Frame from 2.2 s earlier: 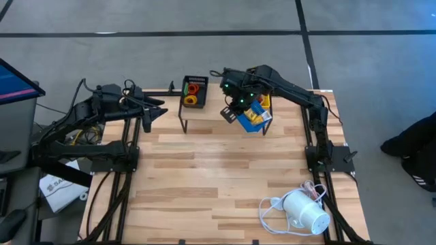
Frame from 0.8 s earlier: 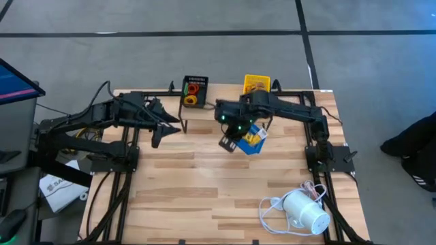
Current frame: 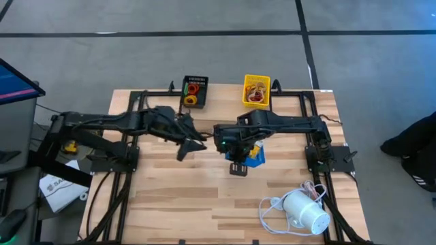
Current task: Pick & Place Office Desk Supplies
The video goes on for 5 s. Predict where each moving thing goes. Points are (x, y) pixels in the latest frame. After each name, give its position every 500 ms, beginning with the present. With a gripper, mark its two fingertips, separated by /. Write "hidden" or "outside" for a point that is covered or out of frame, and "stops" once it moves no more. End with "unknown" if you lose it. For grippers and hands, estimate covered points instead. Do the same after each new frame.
blue basket with glue sticks: (246, 152) (246, 150) (242, 150) (236, 150) (233, 150) (233, 151) (233, 153) stops
robot's left gripper: (207, 140)/(206, 148) (208, 135)/(209, 142) (208, 136)/(208, 142) (209, 134)/(208, 139) (213, 142)/(212, 146) (212, 139)/(213, 142) (215, 140)/(216, 142) (220, 144)/(221, 146) (221, 146)/(223, 148) (222, 153)/(224, 155) (224, 156)/(225, 158)
robot's right gripper: (232, 158)/(232, 158) (233, 162)/(233, 162) (234, 165)/(234, 165) (233, 169)/(233, 169) (233, 171)/(233, 171) (233, 171)/(233, 171) (234, 174)/(234, 174) stops

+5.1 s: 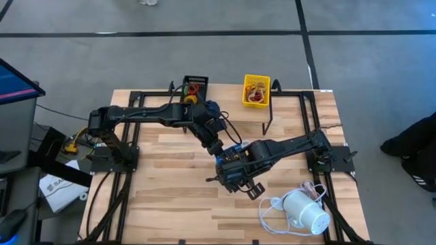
blue basket with glue sticks: (235, 155) (237, 153) (238, 150) (233, 138) (228, 85) (225, 80) (224, 82) (225, 89) (224, 94) (224, 98) (223, 99)
robot's left gripper: (224, 156)/(226, 158) (229, 155)/(229, 155) (229, 148)/(229, 148) (224, 133)/(224, 133) (214, 91)/(214, 91) (211, 84)/(212, 84) (211, 88)/(211, 88) (213, 93)/(213, 93) (212, 97)/(212, 97) (210, 100)/(212, 100) (211, 94)/(215, 95)
robot's right gripper: (235, 175)/(235, 175) (234, 174)/(232, 171) (237, 175)/(232, 163) (242, 140)/(242, 125) (252, 114)/(257, 99) (252, 104)/(257, 90) (252, 105)/(256, 91) (251, 107)/(255, 93) stops

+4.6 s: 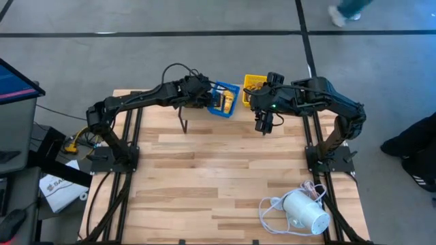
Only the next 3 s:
robot's left gripper: (210, 100)/(212, 100) (210, 90)/(214, 91) (184, 103)/(184, 106) (173, 142)/(171, 146) (177, 151)/(176, 154) (179, 152)/(177, 156) (179, 154)/(177, 158)
robot's right gripper: (251, 108)/(255, 94) (252, 109)/(255, 95) (280, 117)/(281, 102) (291, 150)/(289, 141) (273, 145)/(274, 138) (267, 144)/(268, 138) (267, 142)/(269, 135)

